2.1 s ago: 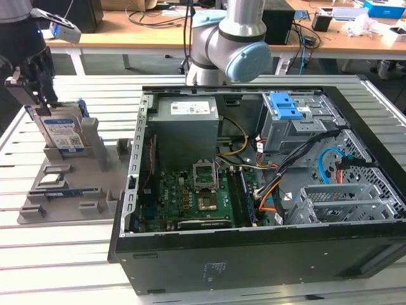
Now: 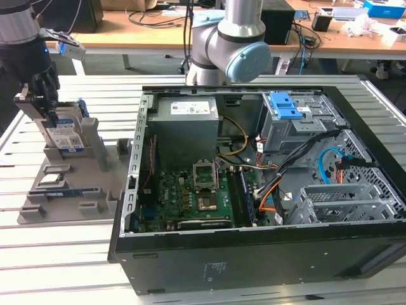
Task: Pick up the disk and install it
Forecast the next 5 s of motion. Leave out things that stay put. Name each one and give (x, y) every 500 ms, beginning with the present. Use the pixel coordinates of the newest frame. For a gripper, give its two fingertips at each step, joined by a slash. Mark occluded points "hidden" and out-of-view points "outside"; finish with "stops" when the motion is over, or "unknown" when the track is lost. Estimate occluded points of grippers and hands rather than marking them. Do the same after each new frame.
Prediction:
hard disk in blue caddy: (65, 129) (65, 127) (64, 125) (63, 123) (63, 121) (61, 116) (59, 112) (57, 108) (55, 104) (53, 100) (52, 97)
black robot gripper: (51, 126)/(54, 117) (50, 124)/(53, 115) (49, 121)/(52, 114) (48, 119)/(51, 112) (48, 117)/(50, 111) (45, 113)/(48, 106) (43, 108)/(46, 102) (41, 103)/(44, 97) (39, 98)/(42, 92) (36, 93)/(39, 87) (34, 90)/(38, 83)

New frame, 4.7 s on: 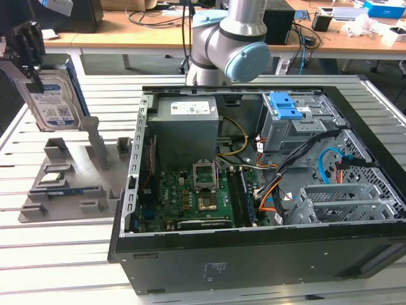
hard disk in blue caddy: (53, 98) (51, 96) (50, 93) (49, 91) (47, 87) (46, 84) (45, 81) (43, 78) (41, 73) (39, 69) (36, 64)
black robot gripper: (36, 91)/(39, 85) (34, 88)/(37, 82) (32, 85)/(35, 79) (31, 82)/(34, 76) (29, 78)/(32, 73) (27, 75)/(30, 70) (26, 72)/(29, 67) (24, 69)/(27, 64) (21, 64)/(24, 58) (19, 60)/(22, 55) (16, 54)/(19, 49)

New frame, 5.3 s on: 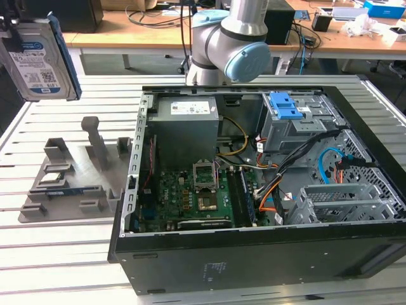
hard disk in blue caddy: (34, 60) (31, 54) (28, 47) (25, 40) (21, 32) (18, 25) (15, 17) (19, 17) (29, 17) (43, 17) (60, 17)
black robot gripper: (14, 51)/(18, 45) (11, 44)/(15, 39) (7, 37)/(11, 31) outside outside outside outside outside outside (23, 3)/(26, 0) (40, 3)/(44, 0)

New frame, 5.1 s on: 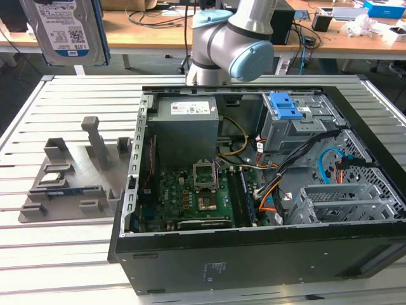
hard disk in blue caddy: (63, 17) (74, 17) (84, 17) (98, 17) (110, 17) (122, 17) (131, 17) (144, 17) (158, 17) (173, 17) (188, 17)
black robot gripper: (44, 3)/(47, 0) (56, 3)/(59, 0) (66, 3)/(69, 0) (81, 3)/(83, 0) (94, 3)/(97, 0) (107, 3)/(110, 0) (117, 4)/(119, 0) (131, 4)/(132, 0) (145, 4)/(147, 0) (162, 5)/(162, 0) (178, 5)/(178, 0)

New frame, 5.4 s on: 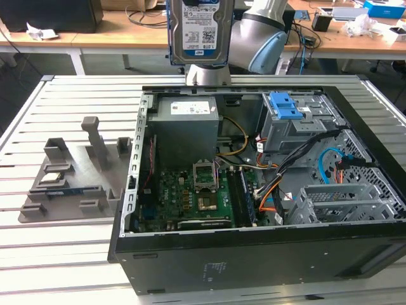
hard disk in blue caddy: (200, 17) (215, 17) (230, 17) (249, 17) (263, 17) (275, 17) (286, 17) (291, 20) (297, 22) (301, 24) (304, 27)
black robot gripper: (191, 5)/(191, 1) (207, 5)/(206, 1) (223, 6)/(222, 1) (242, 6)/(241, 2) (257, 6)/(256, 2) (270, 7)/(268, 2) (282, 7)/(280, 3) (287, 9)/(285, 4) (293, 11)/(290, 6) (298, 14)/(295, 9) (301, 16)/(298, 11)

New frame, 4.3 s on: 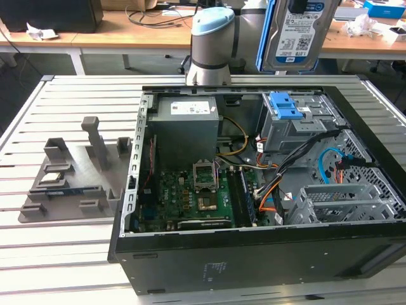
hard disk in blue caddy: (300, 24) (303, 26) (306, 28) (308, 31) (311, 33) (315, 36) (318, 38) (321, 40) (323, 42) (328, 46) (332, 48)
black robot gripper: (296, 13)/(294, 8) (299, 15)/(297, 10) (303, 17)/(300, 12) (306, 19)/(303, 14) (309, 22)/(306, 17) (313, 24)/(310, 19) (316, 27)/(313, 21) (319, 29)/(316, 23) (322, 31)/(319, 25) (326, 34)/(323, 28) (331, 37)/(327, 30)

